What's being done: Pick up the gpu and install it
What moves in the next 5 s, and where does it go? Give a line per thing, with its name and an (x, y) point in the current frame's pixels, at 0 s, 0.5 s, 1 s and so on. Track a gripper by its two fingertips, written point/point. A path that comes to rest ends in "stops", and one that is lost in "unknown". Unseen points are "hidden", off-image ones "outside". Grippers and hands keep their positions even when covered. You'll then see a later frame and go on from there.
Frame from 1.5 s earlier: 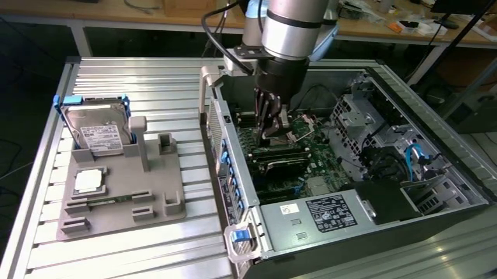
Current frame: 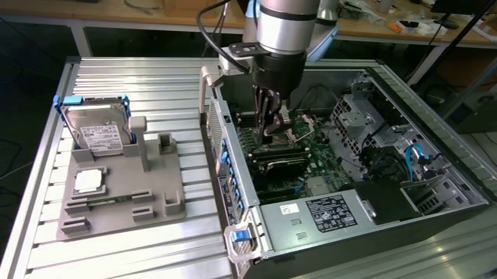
gripper: (265, 141)/(265, 141) (264, 140)/(264, 140) (259, 140)/(259, 141) (254, 141)/(254, 141) (251, 142)/(252, 142) (251, 143)/(252, 143) (253, 147)/(253, 147) (256, 148)/(256, 148) stops

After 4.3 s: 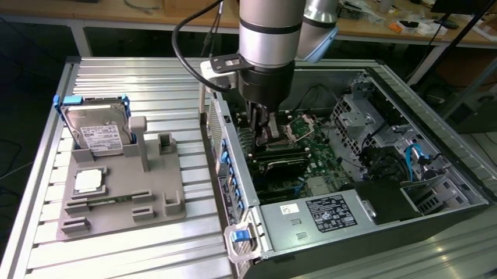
gripper: (258, 149)/(259, 149) (260, 149)/(260, 149) (258, 149)/(258, 149) (257, 149)/(257, 149) (254, 148)/(254, 149) (250, 149)/(251, 149) (248, 148)/(248, 148) (245, 150)/(245, 150) stops

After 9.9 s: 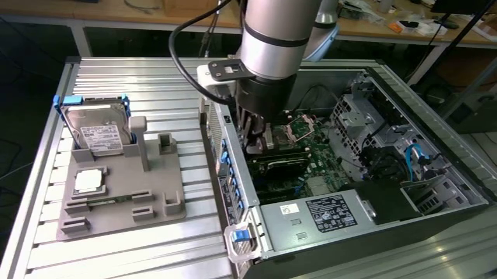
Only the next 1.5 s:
gripper: (247, 155)/(247, 156) (251, 155)/(251, 155) (257, 155)/(257, 155) (261, 154)/(261, 155)

